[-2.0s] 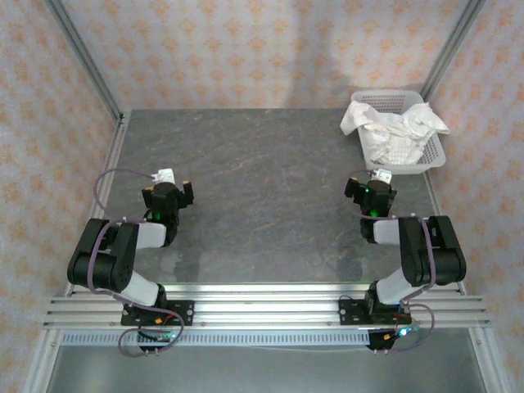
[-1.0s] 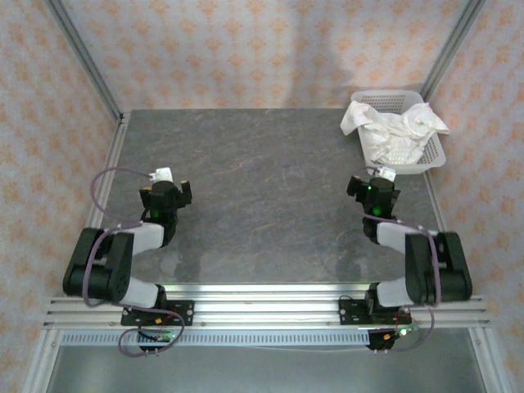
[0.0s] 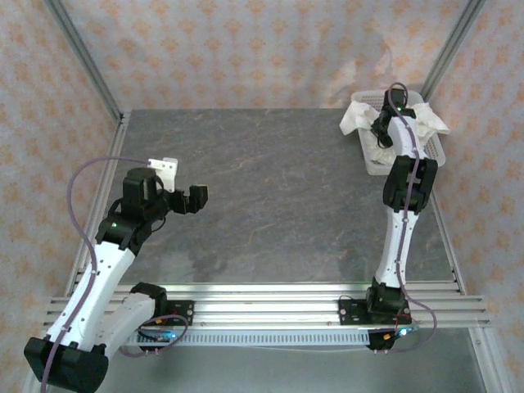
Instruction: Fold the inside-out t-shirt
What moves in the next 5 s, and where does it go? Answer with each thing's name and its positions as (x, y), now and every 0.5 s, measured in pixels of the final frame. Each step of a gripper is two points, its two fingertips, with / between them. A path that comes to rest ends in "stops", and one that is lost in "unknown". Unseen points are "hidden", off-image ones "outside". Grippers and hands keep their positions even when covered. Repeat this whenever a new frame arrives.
white t-shirt: (395, 130) (383, 106) (275, 129) (262, 159) (249, 189) (242, 205) (234, 203) (219, 207) (216, 208) (216, 208) (218, 205)
robot's left gripper: (174, 182)/(204, 187) (173, 176)/(203, 181) (169, 174)/(199, 175) (170, 184)/(199, 177) (220, 153)/(243, 150) (262, 149)/(279, 150) (256, 140)/(256, 140) (200, 145)/(200, 145) (198, 148)/(198, 148) stops
robot's right gripper: (379, 133)/(384, 139) (375, 57)/(375, 58) (287, 57)/(288, 57) (267, 194)/(281, 197) (297, 174)/(311, 180) (318, 189)/(333, 198) (305, 196)/(320, 203) (277, 213)/(293, 216) (273, 213)/(286, 216) (273, 209)/(283, 213) (278, 195)/(278, 195)

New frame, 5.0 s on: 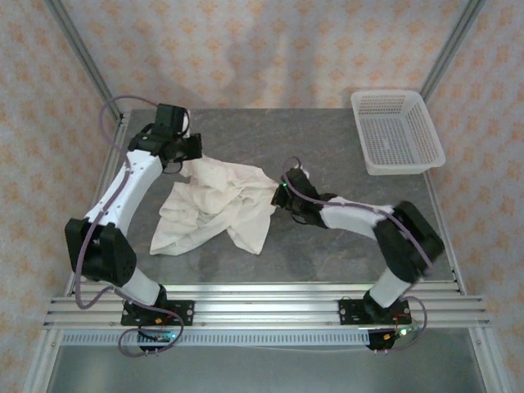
white t-shirt: (218, 205) (229, 180) (238, 214) (238, 194) (235, 161) (239, 165) (246, 179) (263, 198) (271, 198) stops
robot's left gripper: (194, 148)/(194, 148) (151, 127)/(151, 127) (164, 187)/(164, 187) (164, 181)/(164, 181) (118, 123)/(118, 123) (7, 114)/(7, 114) (13, 95)/(13, 95) (139, 111)/(151, 106) (159, 119)/(190, 114) (260, 228)/(278, 249) (273, 247)/(283, 265)
robot's right gripper: (278, 194)/(278, 194) (292, 155)/(292, 155) (302, 198)/(311, 198) (304, 231)/(315, 234) (345, 130)/(345, 130) (444, 84)/(444, 84) (455, 56)/(455, 56) (351, 82)/(361, 87) (347, 112)/(365, 124) (346, 202)/(361, 215) (335, 222)/(348, 236)

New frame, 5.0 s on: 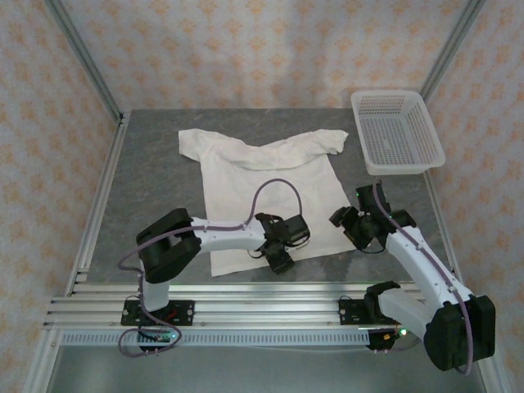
robot's left gripper: (273, 247)/(283, 264) (279, 255)/(281, 258) (278, 249)/(281, 254) (280, 255)/(280, 255) (277, 243)/(277, 243) (274, 241)/(274, 241) (270, 241)/(270, 241) (266, 235)/(269, 238) (265, 239)/(271, 244) (268, 242)/(268, 242) (272, 231)/(272, 231)
robot's right gripper: (335, 222)/(348, 236) (332, 220)/(346, 233) (332, 219)/(345, 233) (331, 220)/(344, 233) (308, 227)/(326, 235) (298, 244)/(306, 246) (303, 219)/(303, 219) (288, 239)/(302, 236) (288, 235)/(302, 232) (290, 237)/(303, 234) (280, 247)/(292, 234)

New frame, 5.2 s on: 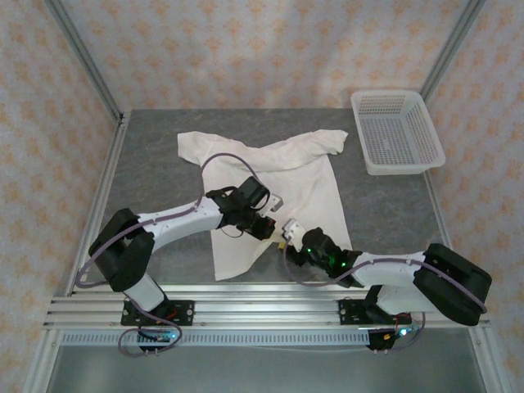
robot's left gripper: (271, 232)/(271, 232) (270, 232)/(270, 232) (269, 232)/(269, 232) (269, 232)/(269, 232) (269, 232)/(269, 232) (256, 229)/(267, 236) (267, 220)/(284, 234) (265, 209)/(266, 209) (266, 200)/(266, 200) (272, 186)/(273, 186) (291, 174)/(291, 174)
robot's right gripper: (282, 243)/(291, 233) (287, 242)/(300, 230) (293, 247)/(305, 237) (289, 238)/(305, 227) (293, 235)/(296, 233) (291, 217)/(291, 217) (294, 213)/(294, 213) (292, 222)/(300, 217) (261, 230)/(261, 230) (281, 182)/(281, 182) (264, 182)/(264, 182)

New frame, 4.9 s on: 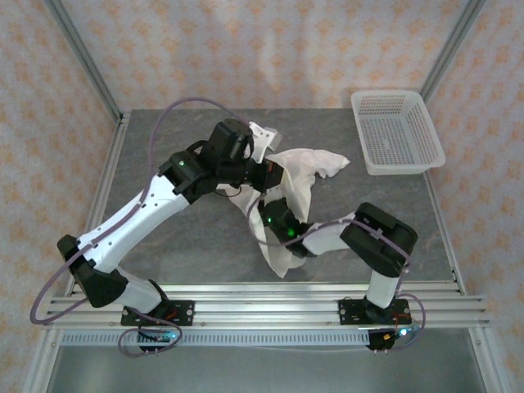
white t-shirt: (276, 192) (266, 201) (271, 204) (267, 203) (264, 204) (257, 201) (273, 210) (280, 202) (285, 198) (280, 204) (263, 209)
robot's left gripper: (284, 174)/(284, 174) (295, 173)/(295, 173) (279, 168)/(279, 168) (270, 168)/(271, 168) (264, 168)/(264, 168) (228, 130)/(228, 130) (222, 177)/(222, 177) (202, 202)/(216, 199) (254, 172)/(272, 177) (267, 168)/(267, 168) (255, 163)/(255, 163)
robot's right gripper: (260, 196)/(260, 196) (251, 194)/(251, 194) (266, 182)/(266, 182) (266, 196)/(286, 195) (263, 200)/(284, 197) (273, 213)/(273, 212) (271, 195)/(272, 195) (288, 165)/(288, 165) (282, 154)/(283, 154) (288, 162)/(293, 163) (283, 234)/(293, 231)

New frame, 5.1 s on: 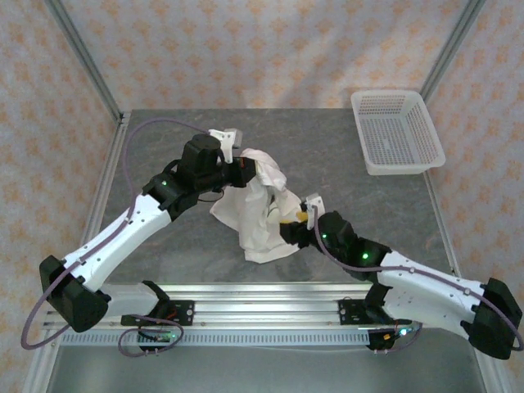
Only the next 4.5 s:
white t-shirt: (259, 210) (261, 212) (264, 216) (267, 217) (267, 220) (268, 220) (269, 218) (265, 220) (265, 226) (270, 233)
robot's left gripper: (256, 165)/(256, 165) (256, 171)/(256, 171) (242, 168)/(247, 168) (227, 178)/(242, 184) (234, 191)/(252, 204) (247, 176)/(247, 176) (246, 176)/(246, 176) (257, 170)/(257, 170) (265, 178)/(270, 184) (252, 199)/(266, 204)
robot's right gripper: (282, 222)/(297, 215) (278, 172)/(278, 172) (274, 182)/(274, 182) (275, 171)/(275, 171) (268, 171)/(268, 171) (289, 171)/(289, 171) (308, 191)/(308, 191) (281, 201)/(301, 195) (265, 205)/(265, 205) (283, 277)/(283, 277)

